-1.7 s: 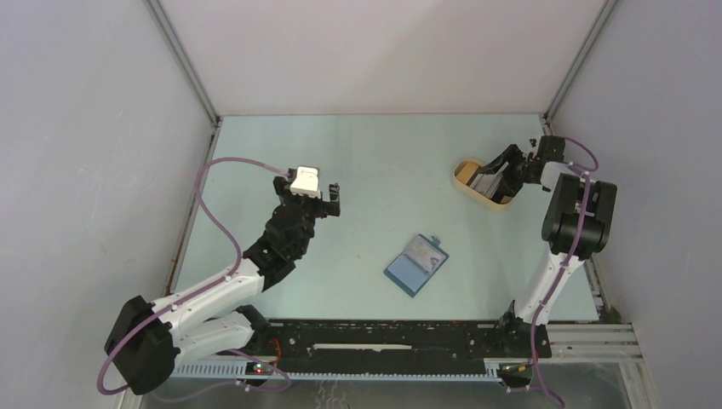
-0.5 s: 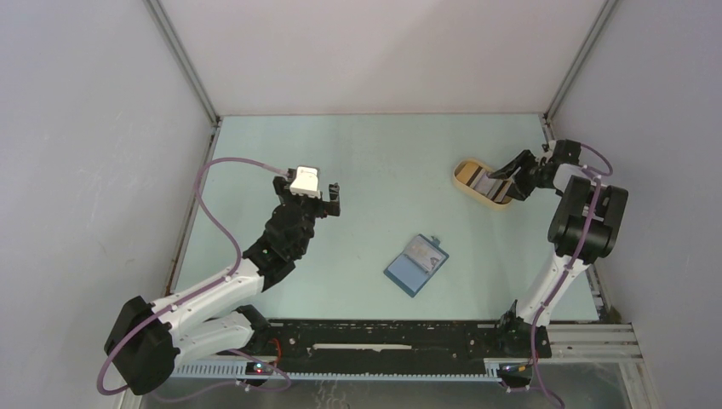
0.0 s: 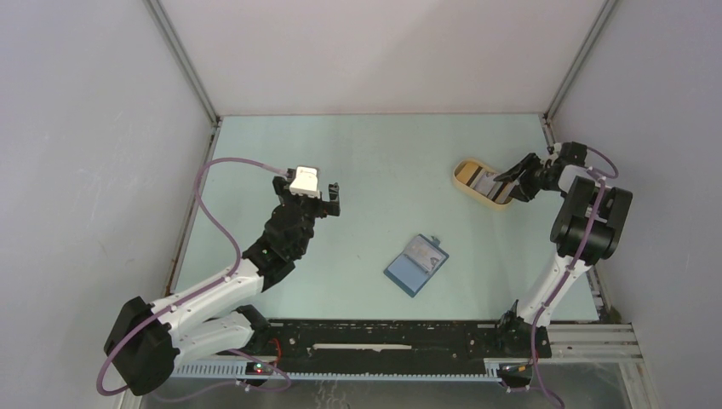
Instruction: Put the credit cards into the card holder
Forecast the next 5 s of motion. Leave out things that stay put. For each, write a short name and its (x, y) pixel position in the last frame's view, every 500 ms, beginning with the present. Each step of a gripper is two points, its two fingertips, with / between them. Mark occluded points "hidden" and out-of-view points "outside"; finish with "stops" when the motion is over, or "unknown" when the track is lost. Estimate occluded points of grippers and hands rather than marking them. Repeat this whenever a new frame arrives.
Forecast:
white credit card: (502, 193) (502, 193) (503, 193) (504, 193) (508, 189) (504, 187) (461, 214) (431, 236) (423, 244) stops
robot's left gripper: (300, 178)/(334, 183) (300, 178)/(335, 183) (300, 178)/(335, 183) (300, 178)/(335, 183) (300, 177)/(334, 183) (310, 182)/(343, 189) (349, 206)/(368, 223) (396, 238)/(406, 265) (416, 238)/(422, 256) (424, 249)/(424, 249) (423, 253)/(423, 253)
robot's right gripper: (497, 179)/(504, 191) (499, 182)/(505, 192) (503, 188)/(507, 194) (509, 193)/(509, 193) (517, 188)/(517, 188) (506, 183)/(506, 183) (450, 208)/(450, 208) (430, 240)/(430, 240) (423, 244)/(423, 244) (421, 243)/(421, 243) (424, 251)/(421, 236)

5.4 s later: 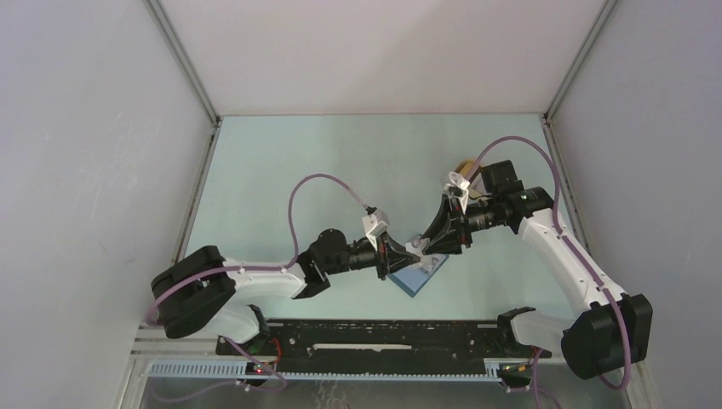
white credit card: (419, 253) (417, 256) (419, 255) (421, 254) (424, 255) (425, 257) (425, 260) (423, 263) (420, 265) (417, 267) (415, 270)
robot's left gripper: (420, 258)/(420, 258) (418, 260)/(418, 260) (384, 242)/(396, 258) (384, 255)/(391, 260) (405, 274)/(406, 274) stops
robot's right gripper: (422, 251)/(420, 241) (420, 247)/(420, 247) (419, 245)/(419, 245) (424, 245)/(424, 245) (425, 244)/(425, 244) (426, 244)/(426, 244) (426, 248)/(426, 248) (423, 252)/(423, 252) (419, 254)/(419, 254) (415, 255)/(415, 255) (409, 258)/(409, 258)

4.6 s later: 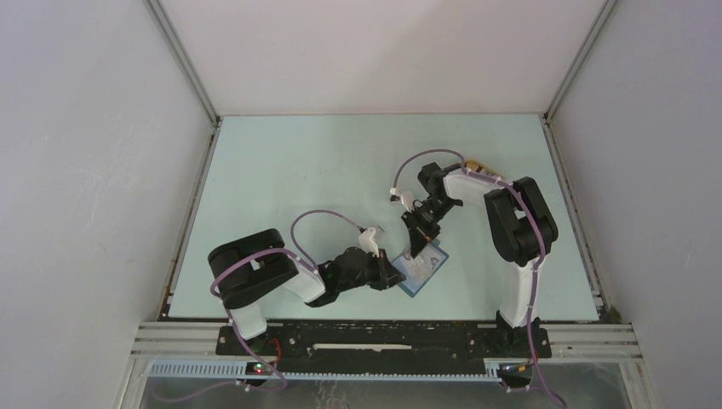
white credit card: (416, 268) (414, 271) (412, 272) (410, 273) (411, 273) (411, 278) (410, 278) (408, 278) (407, 278) (402, 279) (398, 279)
robot's left gripper: (405, 277)/(405, 277) (405, 276)/(405, 276) (402, 275)/(404, 275) (396, 278)/(396, 278) (395, 278)/(395, 278) (394, 278)/(394, 278) (389, 278)/(390, 279) (378, 283)/(383, 284) (382, 299)/(385, 300) stops
robot's right gripper: (413, 256)/(413, 256) (407, 260)/(407, 260) (404, 265)/(407, 261) (402, 261)/(406, 256) (402, 261)/(406, 256) (398, 267)/(400, 262) (401, 258)/(404, 250) (423, 244)/(426, 236) (441, 236)/(444, 233) (440, 249)/(440, 248) (437, 256)/(437, 255)

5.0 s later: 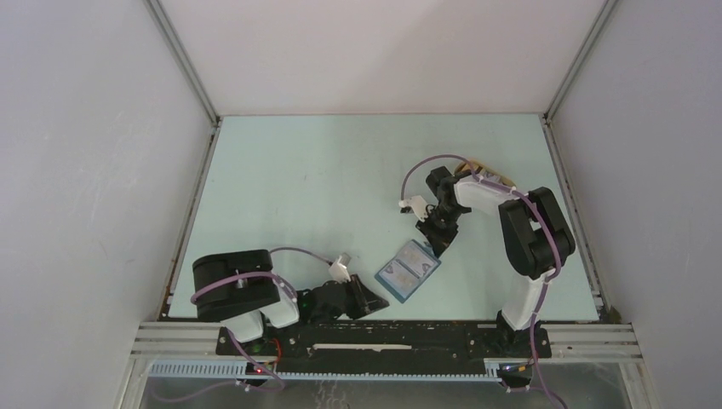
robot's left gripper: (386, 303)/(388, 302) (378, 295)/(384, 290) (379, 292)/(386, 285) (383, 290)/(393, 278) (374, 286)/(386, 276) (349, 262)/(372, 258) (356, 272)/(371, 269) (369, 273)/(379, 270) (373, 271)/(381, 268) (389, 264)/(395, 261) (404, 254)/(410, 251)

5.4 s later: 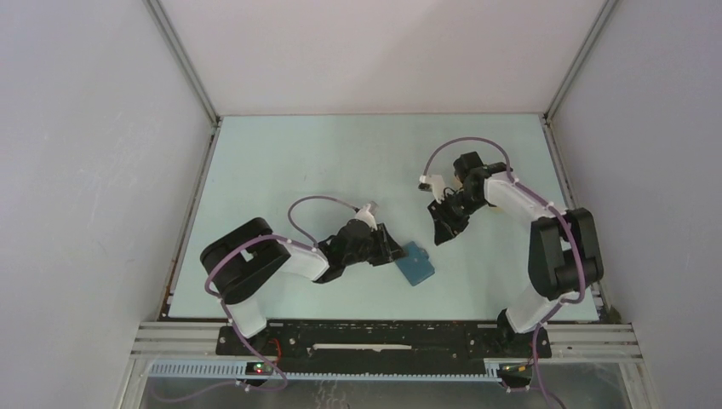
robot's right gripper: (436, 243)/(438, 239) (416, 253)/(422, 244) (417, 249)/(422, 242) (416, 254)/(420, 247) (421, 251)/(421, 251) (422, 247)/(422, 247) (417, 256)/(417, 256) stops

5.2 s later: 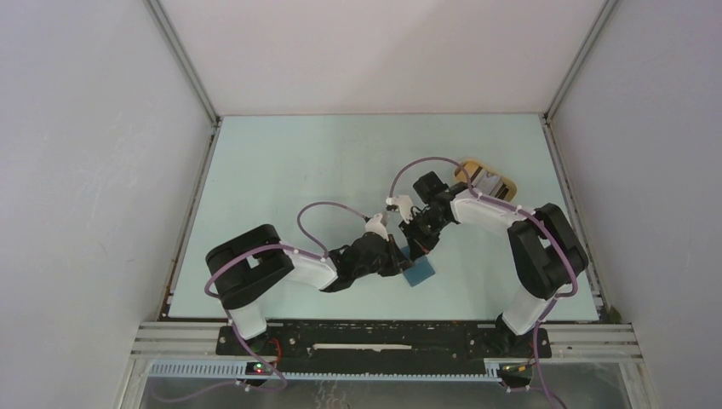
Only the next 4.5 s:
robot's left gripper: (412, 263)/(412, 263) (410, 263)/(410, 263) (406, 263)/(406, 263) (417, 267)/(417, 267) (428, 258)/(428, 258) stops
robot's right gripper: (412, 260)/(412, 260) (413, 260)/(413, 260) (418, 262)/(418, 262) (418, 263)/(418, 263) (418, 263)/(418, 263) (418, 263)/(418, 263) (418, 263)/(418, 263) (419, 262)/(420, 261) (429, 252)/(433, 249) (434, 250)/(438, 247)

